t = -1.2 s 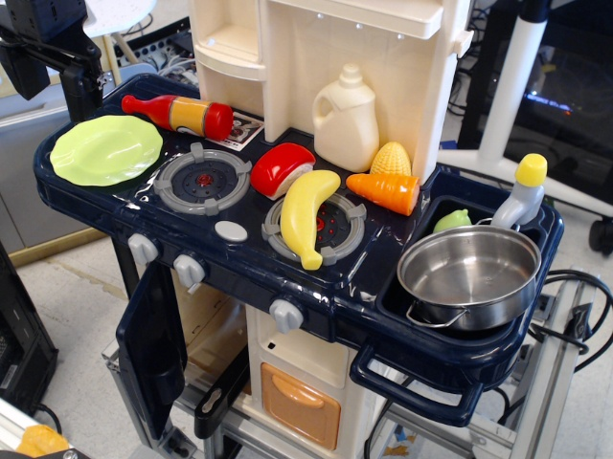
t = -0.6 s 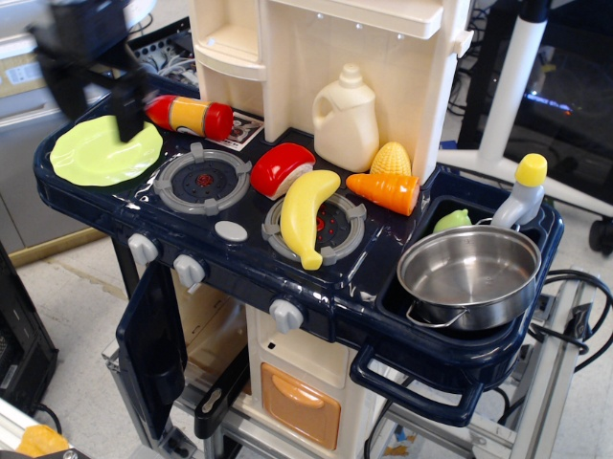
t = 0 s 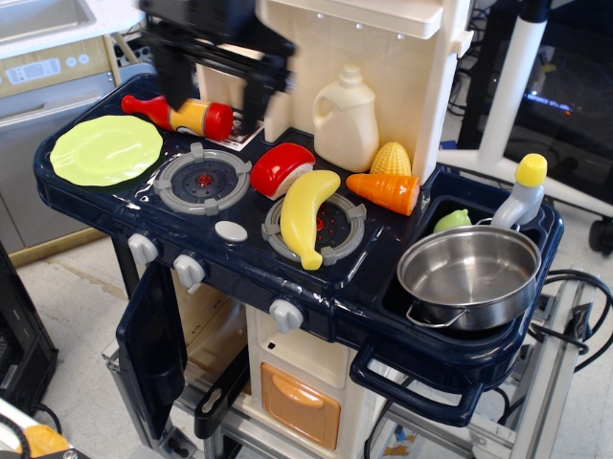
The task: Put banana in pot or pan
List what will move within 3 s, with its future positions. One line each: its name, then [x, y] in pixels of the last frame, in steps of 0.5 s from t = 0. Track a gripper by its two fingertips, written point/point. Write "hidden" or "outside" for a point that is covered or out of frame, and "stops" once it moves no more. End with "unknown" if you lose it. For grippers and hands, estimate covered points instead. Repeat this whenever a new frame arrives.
yellow toy banana: [306, 213] [306, 213] [306, 213] [295, 211] [328, 217] [374, 217] [423, 211]
black robot gripper: [176, 109]/[248, 133] [229, 159]/[301, 179] [250, 199]/[317, 215] [258, 223]/[313, 234] [293, 233]/[347, 244] [338, 233]/[395, 243] [387, 230]/[446, 238]

